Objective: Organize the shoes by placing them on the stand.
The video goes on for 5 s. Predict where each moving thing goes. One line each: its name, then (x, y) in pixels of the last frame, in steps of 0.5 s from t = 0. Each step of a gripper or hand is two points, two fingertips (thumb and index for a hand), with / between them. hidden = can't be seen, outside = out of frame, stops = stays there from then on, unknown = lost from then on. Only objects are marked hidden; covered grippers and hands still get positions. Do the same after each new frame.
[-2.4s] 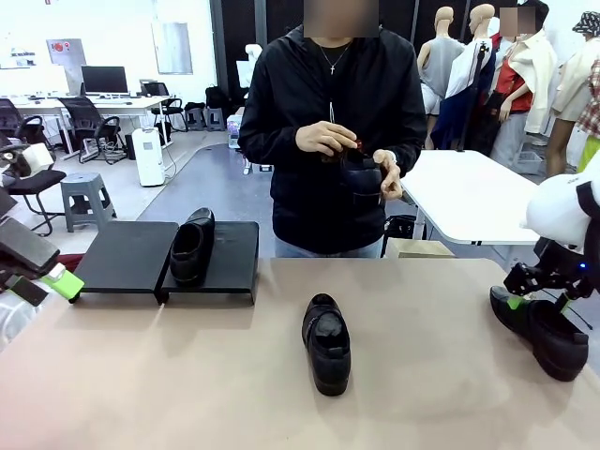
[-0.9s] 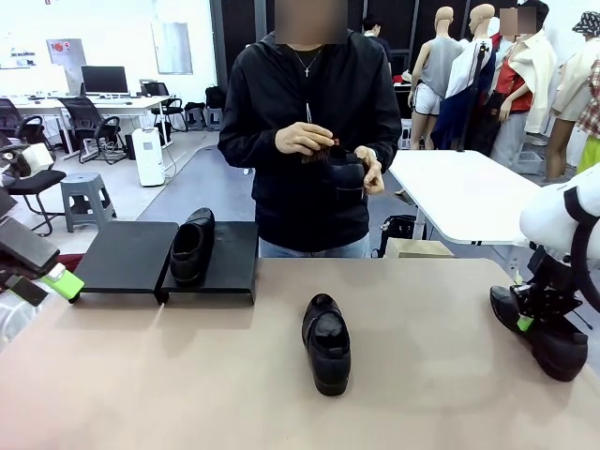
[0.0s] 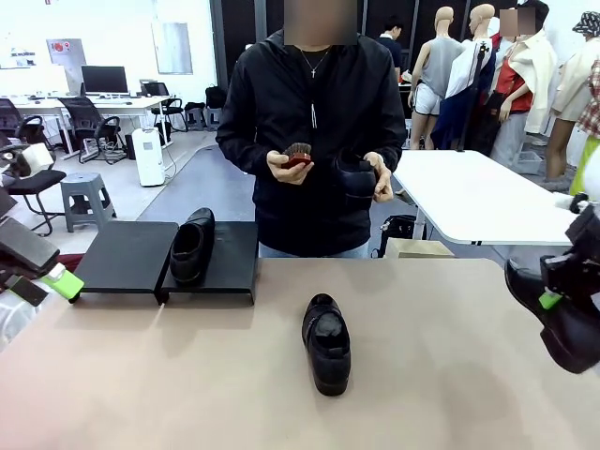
black leather shoe: (557, 316) (561, 329) (574, 305) (585, 286) hidden (521, 272) (418, 303) (315, 334) (258, 361) (263, 377) (250, 389)
black leather shoe: (354, 178) (359, 191) (372, 268) (382, 333) (382, 345) stops
wooden shoe brush: (296, 156) (300, 152) (299, 160) (299, 167) (299, 167) (302, 164) hidden hidden hidden hidden hidden
hand on the left: (288, 159)/(305, 165) (292, 157)/(309, 159) (290, 164)/(306, 169) (289, 171)/(303, 177) (290, 172)/(305, 177) (293, 169)/(309, 173) outside outside outside outside outside
hand on the right: (366, 157)/(376, 191) (371, 172)/(381, 206) (388, 261)/(397, 295) (401, 335)/(411, 370) (396, 309)/(401, 338) (385, 234)/(379, 254) outside outside outside outside outside
robot's right gripper: (546, 305)/(544, 304) (552, 317)/(550, 316) (515, 277)/(513, 277) outside outside (478, 272)/(476, 272) (295, 303)/(293, 303) (243, 325)/(241, 325) (237, 350)/(235, 350) (245, 367)/(241, 366) (249, 360)/(221, 356)

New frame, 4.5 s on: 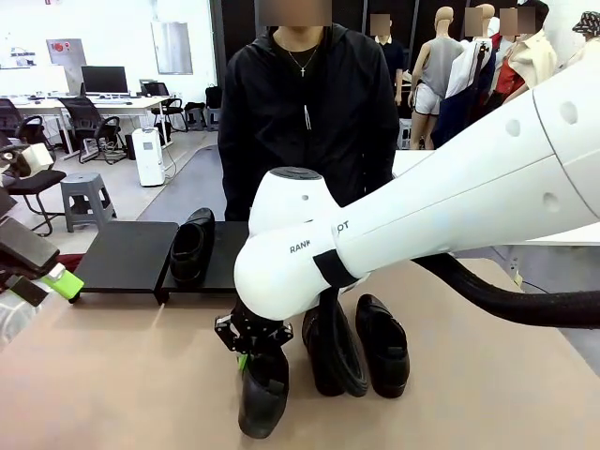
black leather shoe: (263, 377) (250, 389) stops
robot's left gripper: (72, 291)/(42, 297) (72, 292)/(42, 297) (72, 291)/(42, 297) (71, 291)/(42, 297) (71, 291)/(42, 297) (71, 291)/(42, 297) (71, 291)/(42, 297) (103, 291)/(64, 299) (127, 292)/(82, 302) (127, 292)/(82, 302) (172, 319)/(115, 329)
robot's right gripper: (245, 367)/(241, 366) (249, 360)/(221, 356) (311, 300)/(260, 290) (527, 293)/(488, 269) outside/(589, 248) outside/(574, 250) stops

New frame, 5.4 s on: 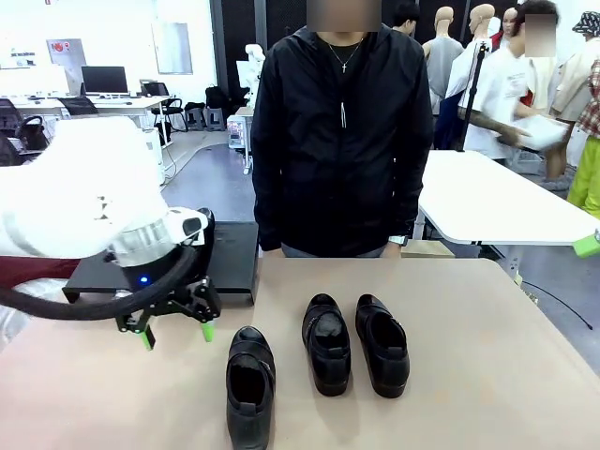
black leather shoe: (250, 389) (250, 389) (250, 389) (250, 389) (247, 388) (246, 382) (217, 312) (205, 287) (207, 264) (218, 231) (227, 224)
robot's left gripper: (206, 337)/(153, 344) (236, 372)/(184, 380) (242, 376)/(192, 383) (238, 382)/(198, 388) (227, 386)/(212, 388) (226, 382)/(223, 382) (200, 310)/(197, 310) (178, 268)/(175, 268) (179, 276)/(176, 276) (213, 226)/(211, 226) (210, 226)/(208, 226)

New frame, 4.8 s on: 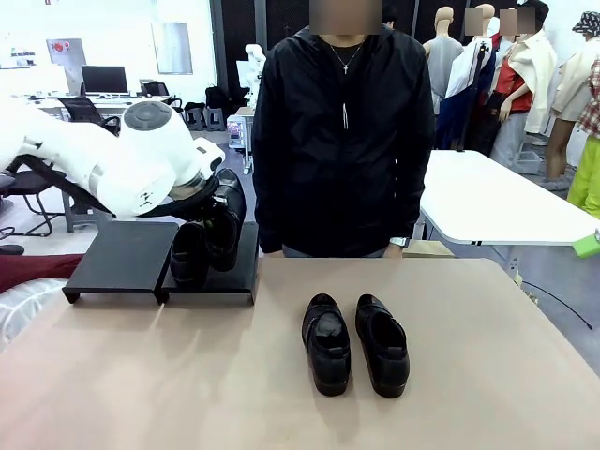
black leather shoe: (224, 219) (231, 231) (228, 247) stops
hand on the left: (284, 263)/(277, 275) (284, 263)/(277, 275) (303, 262)/(298, 274) (294, 260)/(290, 272) (287, 260)/(281, 271) (278, 257)/(270, 269) (278, 259)/(270, 271) (278, 262)/(270, 273) (279, 263)/(271, 274) stops
robot's left gripper: (209, 224)/(207, 224) (216, 234)/(214, 234) (222, 234)/(208, 234) (233, 219)/(202, 220) (258, 237)/(217, 241) (109, 247)/(85, 254) (55, 250)/(54, 266) (51, 247)/(47, 260) stops
robot's right gripper: outside/(576, 252) outside/(576, 252) outside/(576, 252) outside/(576, 252) outside/(576, 252) outside/(576, 252) outside/(576, 252) outside/(576, 252) outside/(576, 252) (473, 311)/(423, 292) (353, 342)/(301, 341)

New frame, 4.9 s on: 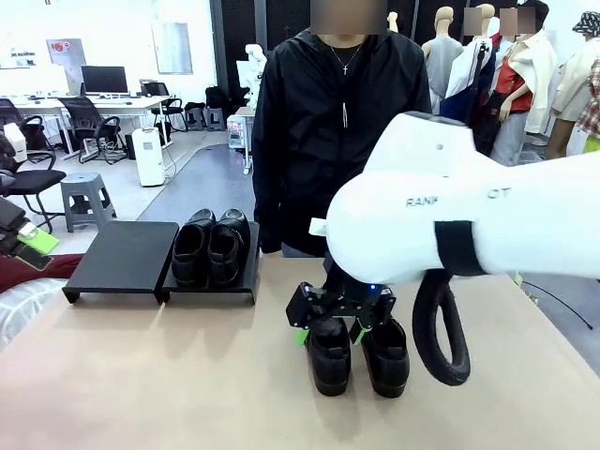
black leather shoe: (327, 344) (327, 344) (327, 344) (327, 344) (327, 344) (327, 344) (327, 344) (325, 344) (320, 342) (305, 345) (265, 371)
robot's right gripper: (352, 343)/(299, 342) (364, 342)/(312, 342) (378, 333)/(330, 331) (373, 339)/(328, 333) (364, 334)/(319, 330) (362, 334)/(318, 329) (356, 342)/(329, 339) (343, 342)/(338, 342) (340, 342)/(339, 342) (327, 333)/(325, 333) (271, 376)/(269, 376)

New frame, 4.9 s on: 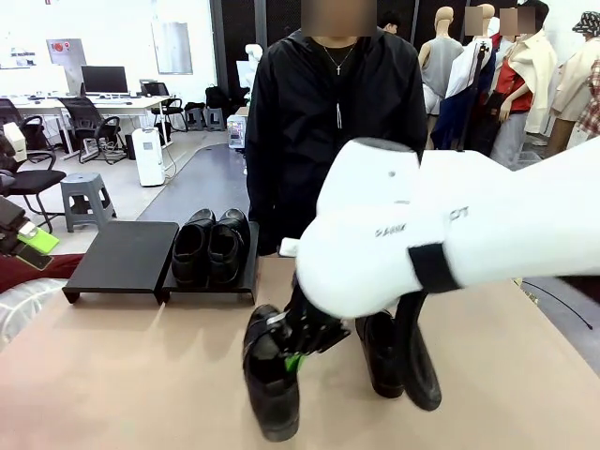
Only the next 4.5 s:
black leather shoe: (271, 372) (240, 367) (216, 364) stops
robot's left gripper: (51, 248)/(47, 261) (51, 248)/(47, 261) (51, 248)/(47, 261) (51, 248)/(47, 261) (51, 248)/(47, 261) (51, 248)/(47, 261) (51, 248)/(47, 261) (51, 248)/(47, 261) (75, 250)/(61, 266) (243, 324)/(189, 335)
robot's right gripper: (286, 371)/(284, 371) (232, 365)/(231, 365) (231, 362)/(221, 359) (240, 350)/(206, 338) (428, 335)/(380, 312) (580, 302)/(548, 265) (573, 306)/(538, 271) stops

